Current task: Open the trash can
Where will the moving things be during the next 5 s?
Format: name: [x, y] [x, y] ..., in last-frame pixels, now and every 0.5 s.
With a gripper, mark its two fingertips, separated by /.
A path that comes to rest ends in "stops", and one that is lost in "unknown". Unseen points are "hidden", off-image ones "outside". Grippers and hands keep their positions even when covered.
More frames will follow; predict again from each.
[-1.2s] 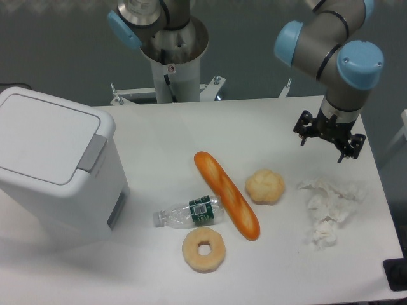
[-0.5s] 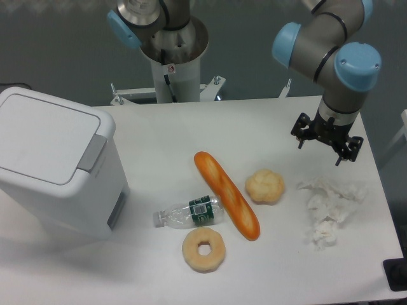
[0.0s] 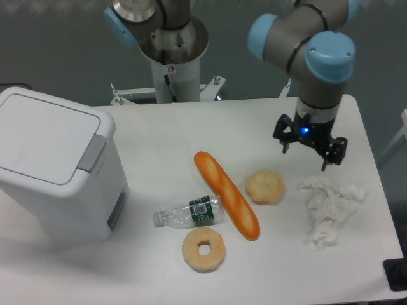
white trash can lid: [45, 138] [45, 138] [45, 138] [45, 138] [45, 138] [45, 138] [45, 138] [45, 138] [14, 111] [6, 106] [6, 107]
gripper: [324, 167]/[288, 151] [283, 172]/[245, 158] [240, 169]/[198, 160] [202, 169]/[160, 166] [141, 156]/[136, 155] [113, 155]/[111, 155] [102, 158]/[100, 157] [97, 157]/[96, 156] [99, 158]/[97, 158] [99, 156]/[90, 154] [174, 166]/[124, 155]

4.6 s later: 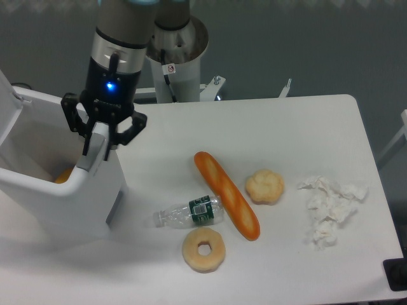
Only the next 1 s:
gripper: [111, 158]/[81, 150] [196, 167]/[148, 157] [284, 177]/[244, 174]

